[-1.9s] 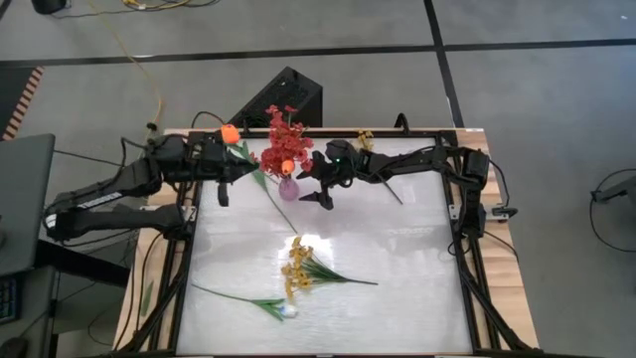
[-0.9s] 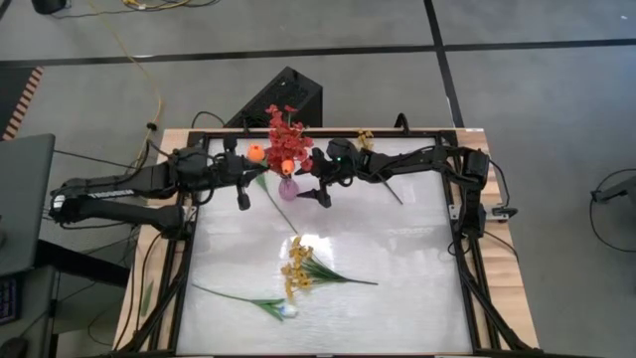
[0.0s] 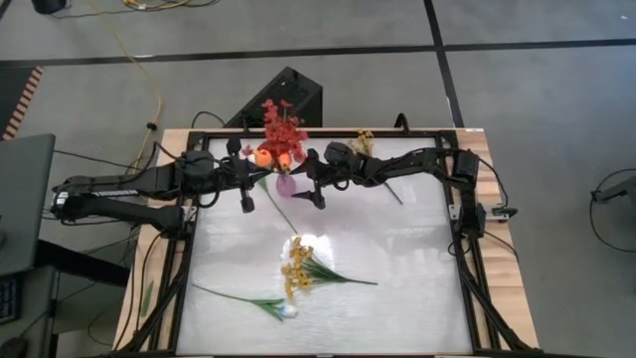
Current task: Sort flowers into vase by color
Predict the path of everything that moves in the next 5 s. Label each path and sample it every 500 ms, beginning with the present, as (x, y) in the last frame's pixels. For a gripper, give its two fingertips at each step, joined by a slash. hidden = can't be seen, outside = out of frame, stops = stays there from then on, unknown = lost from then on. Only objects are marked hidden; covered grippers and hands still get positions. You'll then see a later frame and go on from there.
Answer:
orange tulip: (269, 166) (266, 163) (264, 161) (264, 160) (263, 158) (269, 160) (275, 161) (281, 163) (282, 168) stops
orange tulip: (285, 166) (291, 159) (293, 156) (297, 153) (300, 150) (298, 154) (297, 158) (295, 163) (292, 169) stops
robot's right gripper: (291, 195)/(290, 173) (290, 184)/(290, 162) (288, 177)/(288, 156) (281, 187)/(281, 166) (278, 194)/(278, 173) (276, 198)/(277, 177) (275, 198)/(277, 176) (275, 198)/(277, 176) (276, 199)/(278, 177) (276, 198)/(278, 177) (279, 195)/(281, 174)

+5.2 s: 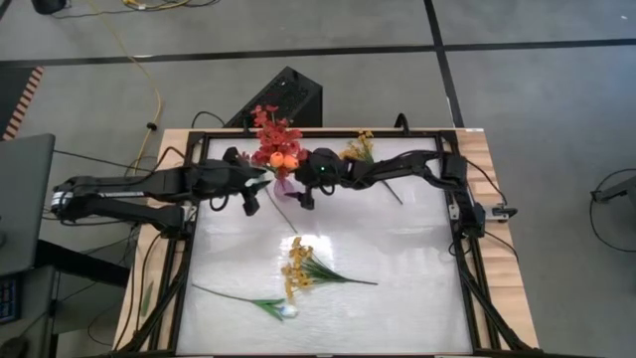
yellow flower bunch: (365, 162) (365, 162) (365, 162) (365, 162) (381, 147) (402, 128) (425, 111) (429, 114) (418, 129) (415, 134) (407, 127)
robot's left gripper: (267, 171)/(271, 180) (261, 198)/(264, 207) (273, 210)/(274, 219) (274, 213)/(274, 222) stops
robot's right gripper: (284, 194)/(286, 173) (328, 210)/(330, 191) (364, 201)/(372, 186) (369, 175)/(380, 164) (368, 181)/(373, 174) (375, 163)/(376, 162) (420, 123)/(421, 122) (423, 123)/(425, 123) (413, 139)/(416, 137) (415, 153)/(425, 146) (397, 188)/(403, 179)

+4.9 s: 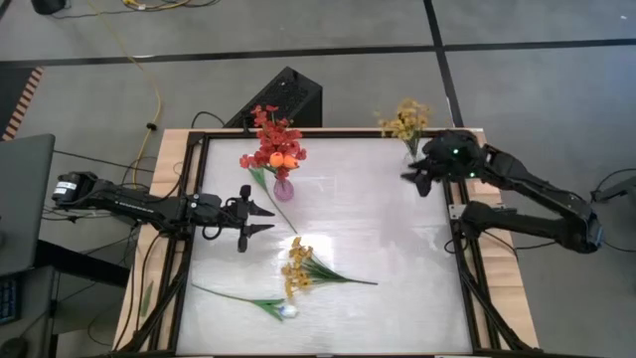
yellow flower bunch: (313, 271) (313, 271) (313, 271) (313, 271) (313, 271) (315, 272) (357, 233) (425, 166) (462, 123) (455, 118) (448, 113)
robot's right gripper: (400, 176)/(408, 167) (385, 234)/(388, 223) (353, 276)/(353, 260) (340, 290)/(341, 273) (340, 286)/(343, 270) (346, 278)/(346, 277) (364, 240)/(364, 239) (416, 163)/(417, 163) (448, 148)/(449, 148) (433, 133)/(435, 133) (430, 128)/(431, 128)

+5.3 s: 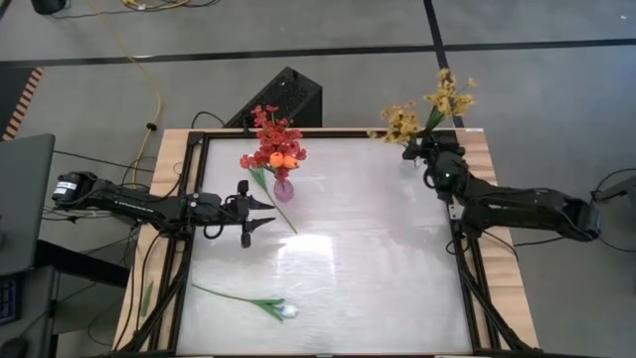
yellow flower bunch: (402, 130) (402, 134) (402, 137) (401, 140) (399, 143) stops
yellow flower bunch: (443, 109) (439, 116) (436, 123) (432, 131) (427, 141) (422, 148) (420, 150) (419, 152) stops
robot's right gripper: (425, 131)/(426, 131) (423, 137)/(424, 137) (421, 146)/(423, 146) (417, 146)/(426, 145) (415, 152)/(429, 147) (409, 166)/(420, 158) (420, 189)/(430, 181) (408, 216)/(415, 207) (385, 258)/(388, 245) (301, 258)/(303, 245) (282, 223)/(288, 215)

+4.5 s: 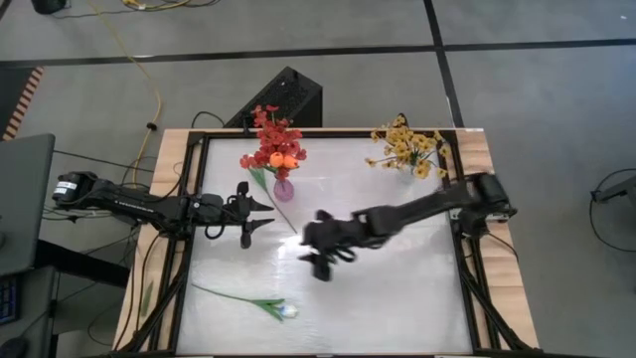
white tulip: (265, 188) (265, 188) (276, 208) (295, 228) (336, 246) (338, 246) (338, 246) (338, 245) (338, 245) (380, 195) (433, 134)
robot's right gripper: (301, 258)/(303, 245) (282, 223)/(288, 215) (289, 226)/(292, 221) (335, 235)/(335, 235) (386, 256)/(387, 254) (371, 263)/(374, 252) (355, 255)/(358, 244) (343, 249)/(345, 240) (348, 252)/(350, 244) (348, 252)/(348, 252) (364, 206)/(364, 206)

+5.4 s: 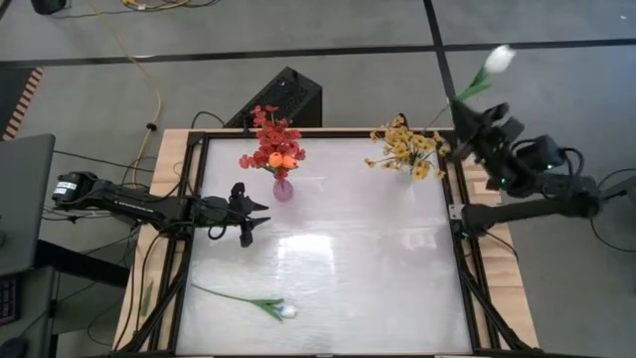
yellow flower bunch: (416, 156) (416, 157) (416, 157) (415, 158) (413, 158) (412, 158) (412, 158) (411, 158) (411, 158) (408, 161) (406, 167)
white tulip: (476, 85) (461, 88) (445, 92) (441, 96) (444, 99) (448, 100) (446, 102) (442, 103) (440, 103) (429, 112) (419, 122)
robot's right gripper: (447, 104)/(447, 104) (450, 78)/(451, 78) (432, 102)/(432, 102) (429, 110)/(429, 110) (432, 114)/(432, 114) (434, 118)/(434, 118) (434, 118)/(434, 118) (431, 117)/(431, 117) (429, 116)/(429, 116) (420, 130)/(421, 130) (413, 139)/(413, 139)

